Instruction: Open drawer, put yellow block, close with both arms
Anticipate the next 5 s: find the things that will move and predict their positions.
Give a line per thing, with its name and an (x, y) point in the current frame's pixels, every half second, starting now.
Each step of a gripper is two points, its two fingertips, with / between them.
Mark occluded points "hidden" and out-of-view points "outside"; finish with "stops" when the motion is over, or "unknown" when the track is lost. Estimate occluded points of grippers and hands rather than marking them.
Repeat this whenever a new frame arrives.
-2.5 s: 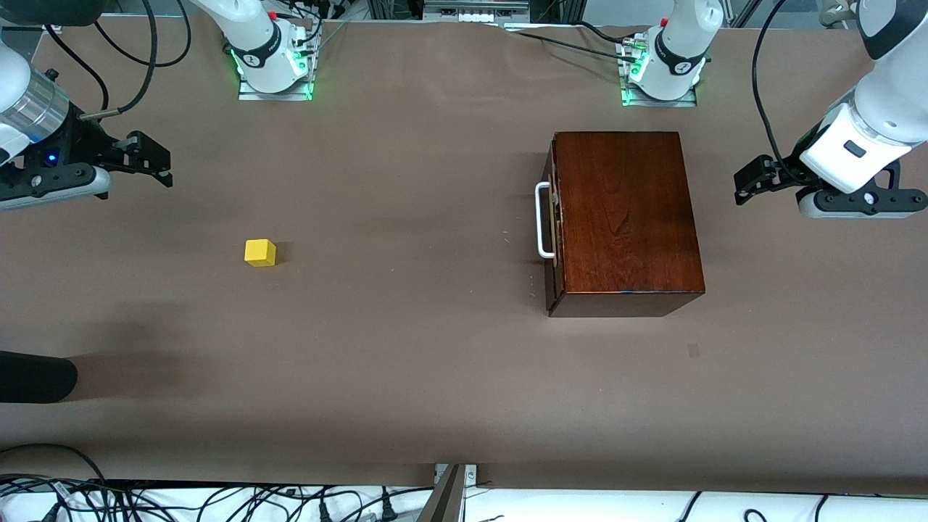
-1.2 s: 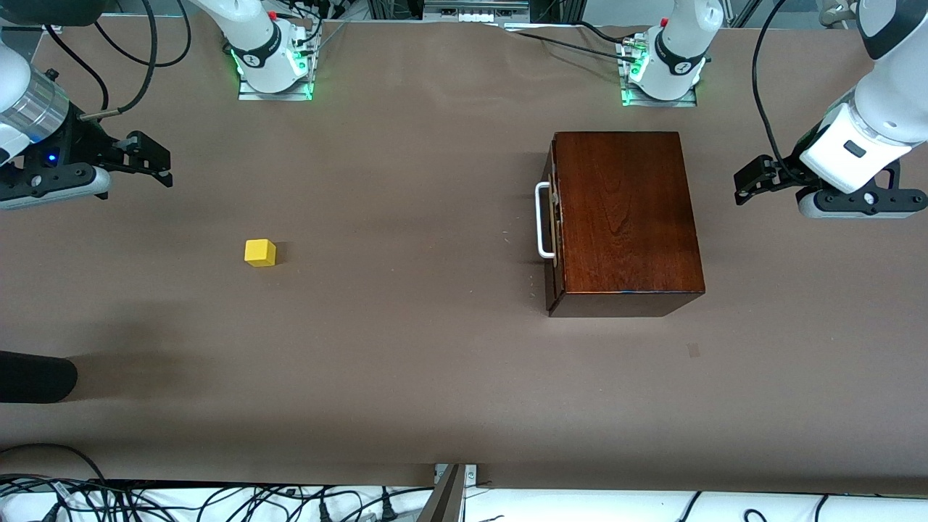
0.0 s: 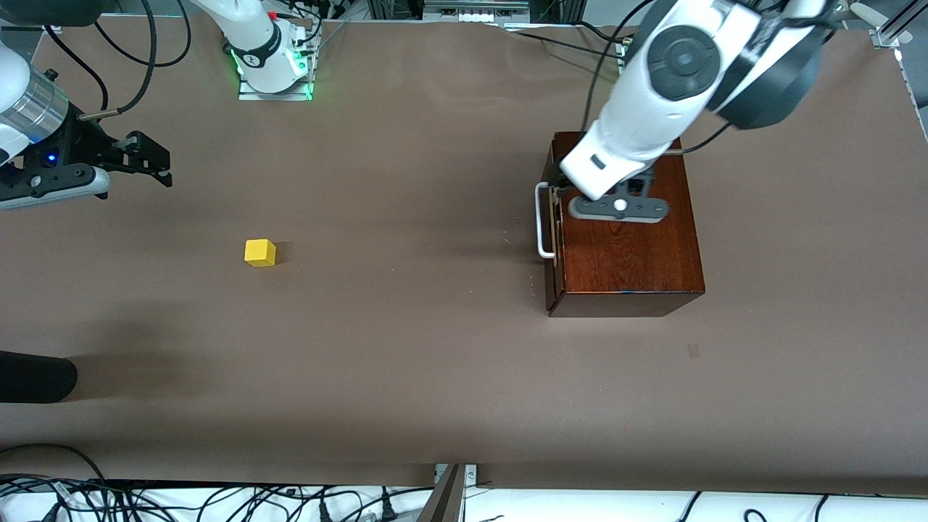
wooden drawer with white handle: (603, 222) (603, 222) (603, 222) (603, 222) (603, 222) (603, 222) (603, 222) (595, 222) (583, 222) (566, 222) (558, 222)
robot's left gripper: (560, 190)/(611, 193) (513, 205)/(561, 206) (503, 199)/(548, 199) (508, 204)/(551, 204) (505, 205)/(546, 206) (507, 208)/(548, 210) (504, 212)/(544, 213) (496, 211)/(535, 211) (475, 213)/(515, 212) (461, 214)/(501, 213) (452, 213)/(491, 213)

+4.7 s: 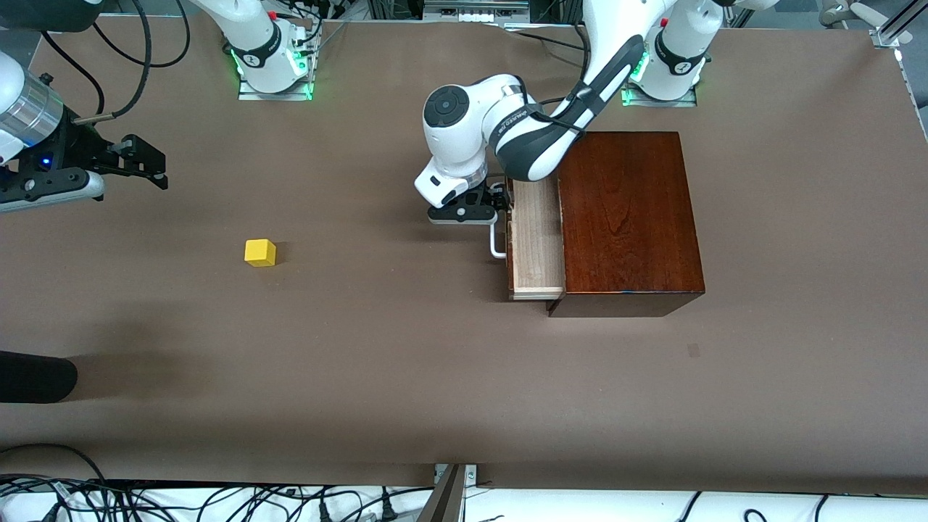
robot's left gripper: (454, 212)/(494, 212) (454, 210)/(495, 209) (503, 192)/(551, 192) (617, 188)/(674, 192) (743, 200)/(802, 211) (767, 184)/(827, 191) (755, 184)/(814, 190) stops
robot's right gripper: (104, 195)/(163, 185) (104, 196)/(163, 185) (106, 200)/(165, 190) (124, 217)/(179, 207) (160, 237)/(209, 228) (187, 250)/(231, 241) (210, 255)/(250, 248) (224, 257)/(263, 251) (229, 256)/(267, 251) (234, 253)/(271, 249) (241, 252)/(271, 248)

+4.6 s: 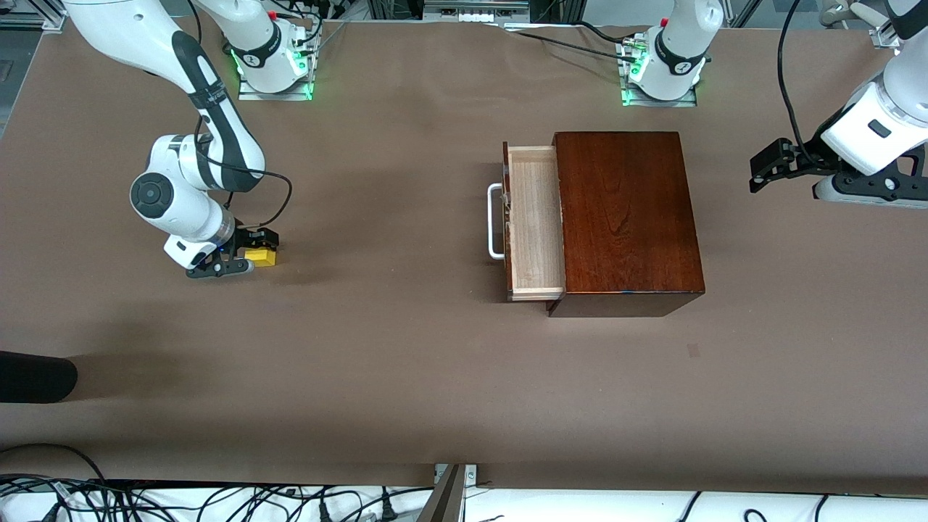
yellow block: (260, 252) (265, 256) (270, 259) (276, 262) (394, 226) (494, 189) (535, 171) (530, 182) (529, 191) (527, 197) (526, 199)
robot's right gripper: (236, 252)/(272, 248) (243, 251)/(270, 248) (252, 255)/(274, 250) (260, 262)/(285, 251) (367, 234)/(388, 216) (500, 188)/(512, 166) (531, 180)/(533, 159) (524, 194)/(525, 174) (524, 201)/(524, 180) (524, 206)/(522, 185) (522, 209)/(520, 189)

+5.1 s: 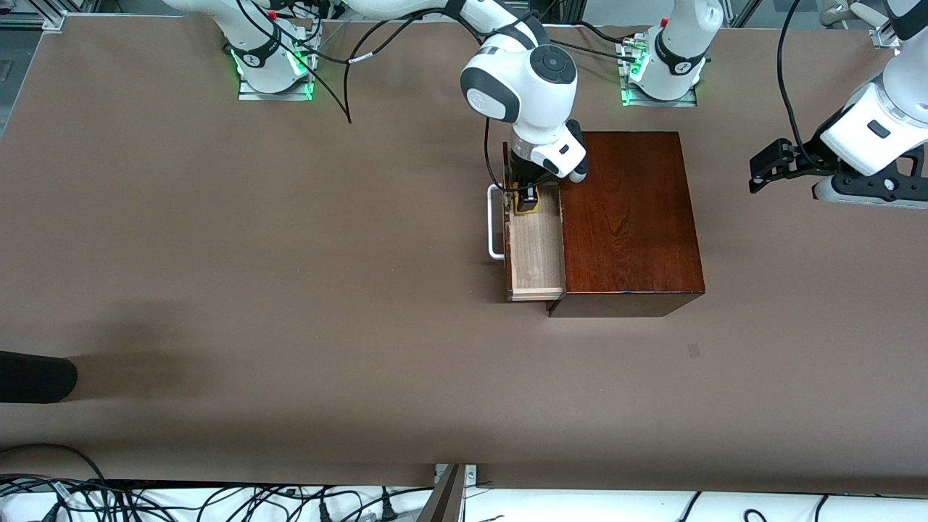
robot's left gripper: (753, 186)/(812, 191) (753, 186)/(812, 191) (753, 186)/(812, 191) (726, 173)/(782, 182) (621, 142)/(669, 163) (535, 121)/(576, 153) (467, 147)/(503, 184) (459, 158)/(472, 201) (472, 179)/(477, 221) (486, 196)/(485, 235) (494, 200)/(486, 239)
robot's right gripper: (522, 209)/(520, 189) (531, 216)/(527, 181) (511, 212)/(515, 172) (388, 281)/(419, 234) (238, 267)/(291, 226) (155, 217)/(211, 192) (118, 207)/(176, 194) (113, 202)/(172, 190) (108, 198)/(168, 189) (100, 199)/(162, 191) (99, 200)/(160, 192)

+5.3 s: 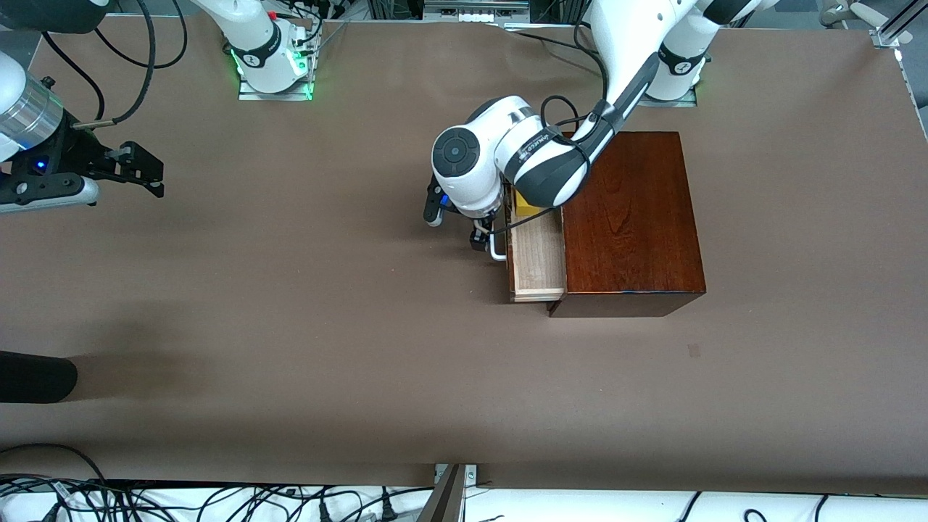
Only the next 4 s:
wooden drawer with white handle: (558, 222) (581, 222) (603, 222) stops
robot's left gripper: (497, 202)/(488, 241) (515, 199)/(508, 239) (540, 197)/(536, 238) (546, 195)/(543, 236) (533, 189)/(543, 231) (582, 209)/(613, 249) (689, 231)/(741, 264) (737, 209)/(795, 216) (742, 197)/(796, 194)

